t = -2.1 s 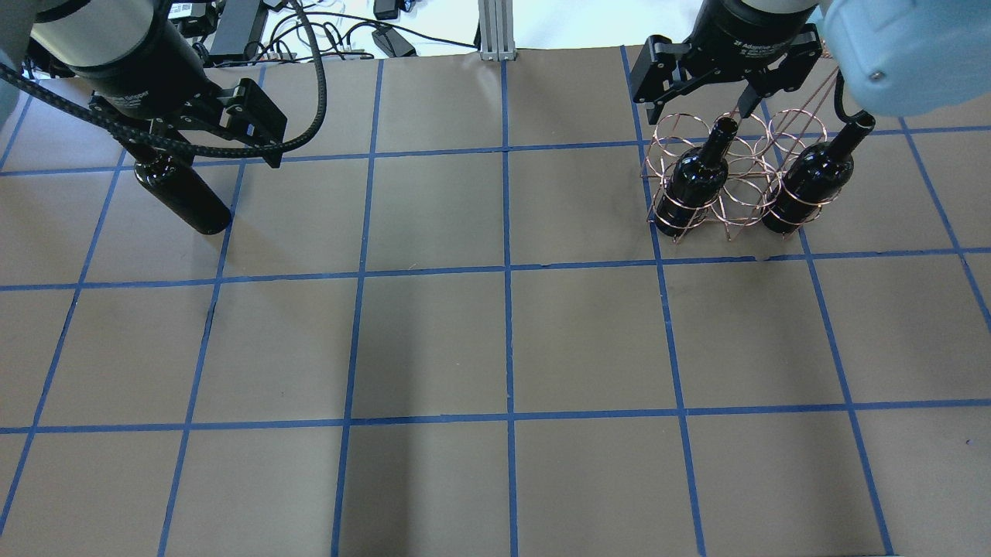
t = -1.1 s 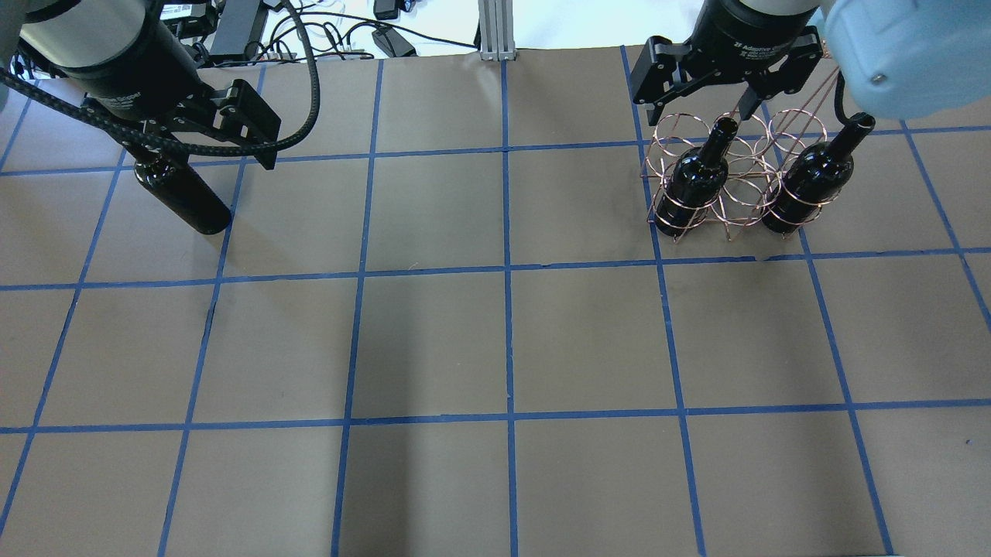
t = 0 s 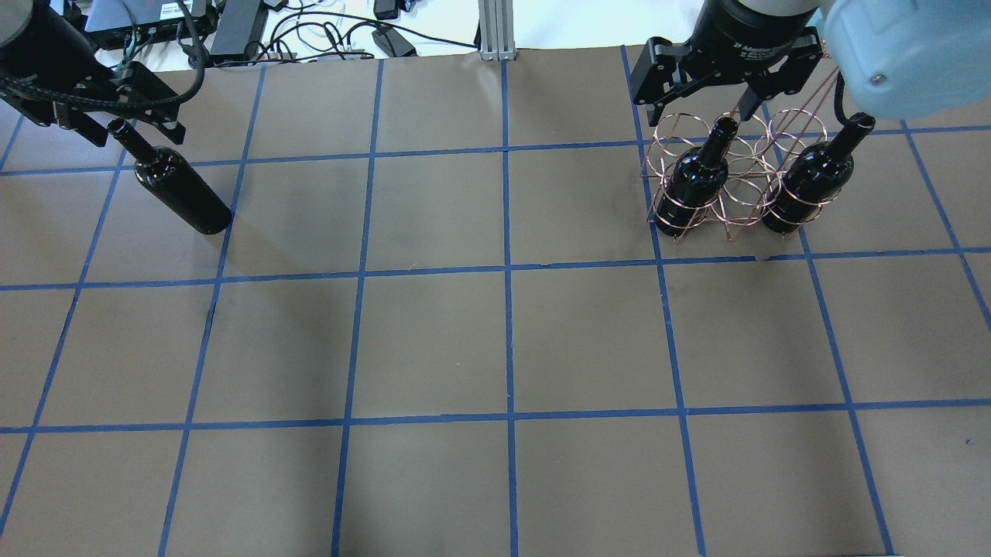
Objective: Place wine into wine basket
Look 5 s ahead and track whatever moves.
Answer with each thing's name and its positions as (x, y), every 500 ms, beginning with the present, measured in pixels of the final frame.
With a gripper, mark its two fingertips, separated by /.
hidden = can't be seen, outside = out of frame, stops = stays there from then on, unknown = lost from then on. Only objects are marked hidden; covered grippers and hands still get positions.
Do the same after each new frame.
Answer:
dark wine bottle: (178, 184) (178, 184) (178, 184) (178, 184) (178, 184) (178, 184) (182, 174) (202, 162) (290, 177) (379, 216) (437, 265)
robot's left gripper: (105, 138)/(177, 135) (72, 102)/(138, 102) (86, 123)/(144, 122) (98, 136)/(154, 135) (109, 148)/(160, 146) (119, 151)/(155, 150) (124, 150)/(143, 149) (147, 127)/(168, 126) (246, 134)/(270, 131) (349, 185)/(373, 182) (415, 236)/(440, 235)

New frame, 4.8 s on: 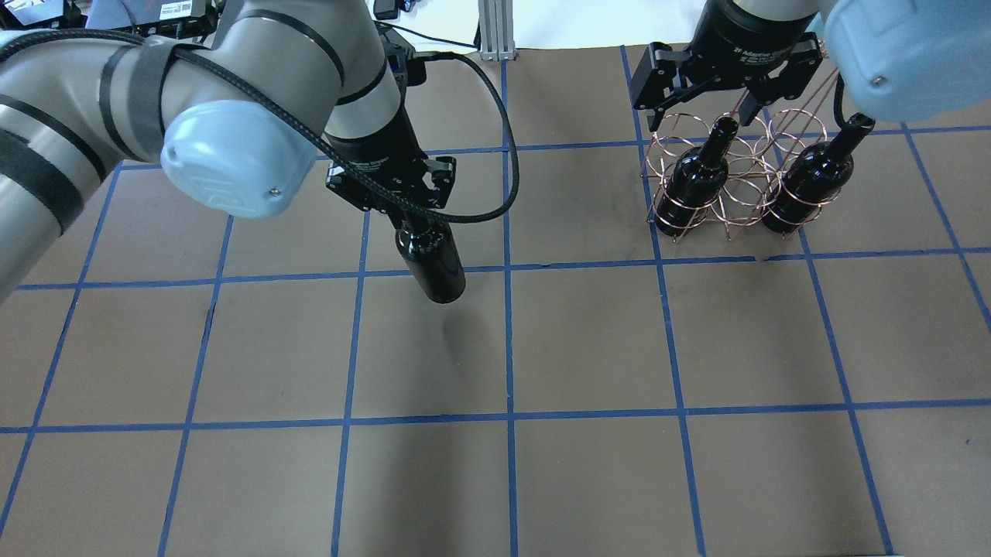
dark wine bottle: (427, 255) (455, 281) (463, 299) (467, 301) (478, 305) (485, 306) stops
robot's left gripper: (399, 221)/(424, 220) (432, 250)/(456, 251) (442, 265)/(466, 265) (443, 269)/(467, 270) (454, 272)/(478, 272) (426, 265)/(494, 265) (374, 205)/(449, 201) (248, 143)/(324, 135) (202, 144)/(277, 135) (204, 152)/(279, 143) (206, 154)/(280, 145)
robot's right gripper: (656, 123)/(741, 118) (657, 124)/(742, 118) (657, 124)/(742, 118) (658, 125)/(743, 119) (661, 126)/(745, 119) (660, 125)/(745, 118) (650, 134)/(730, 127) (543, 163)/(623, 160) (458, 225)/(532, 225) (464, 268)/(533, 267) (462, 278)/(522, 279)

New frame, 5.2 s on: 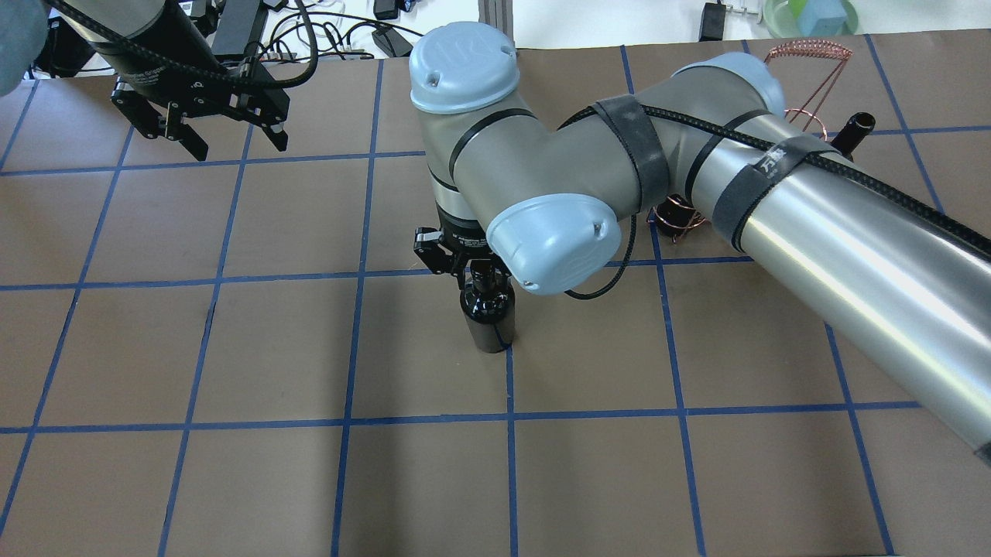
dark wine bottle: (488, 306) (488, 300) (551, 286) (720, 249) (796, 198) (812, 135) (788, 122) (775, 142) (770, 148) (759, 169) (754, 182)
robot's left gripper: (208, 154)/(281, 145) (211, 155)/(285, 145) (214, 154)/(287, 145) (212, 153)/(286, 144) (201, 151)/(277, 141) (198, 149)/(275, 140) (199, 151)/(279, 144) (178, 153)/(261, 151) (195, 163)/(276, 158) stops
robot's right gripper: (467, 282)/(511, 282) (477, 278)/(502, 278) (542, 254)/(567, 252) (728, 207)/(754, 201) (838, 162)/(865, 153) (838, 81)/(864, 72) (813, 76)/(837, 68) (800, 95)/(823, 87) (791, 104)/(814, 97) (777, 127)/(797, 120) (779, 118)/(829, 99)

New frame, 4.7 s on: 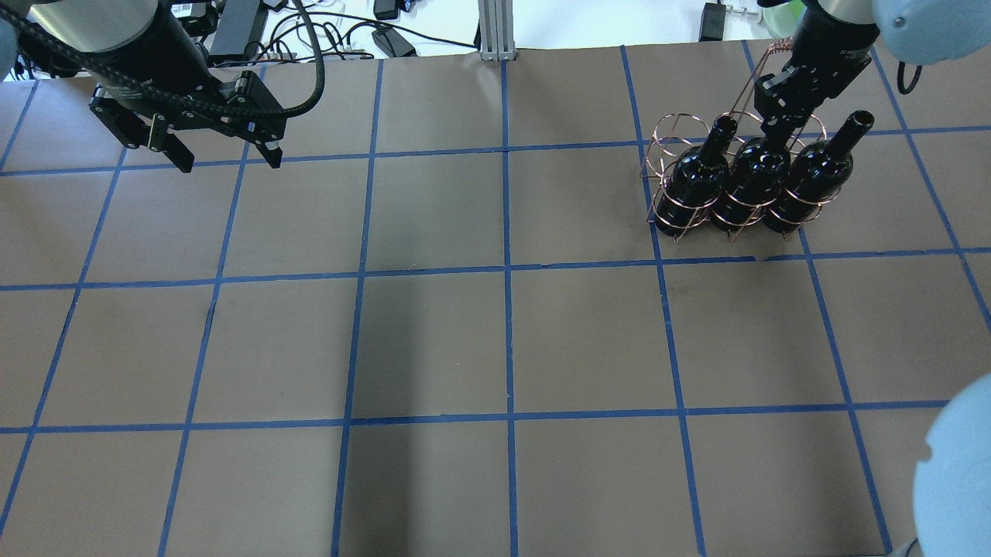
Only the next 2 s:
robot's right gripper: (775, 128)/(798, 120) (790, 111)/(857, 86) (790, 140)/(877, 119) (682, 164)/(774, 147) (676, 134)/(771, 124)

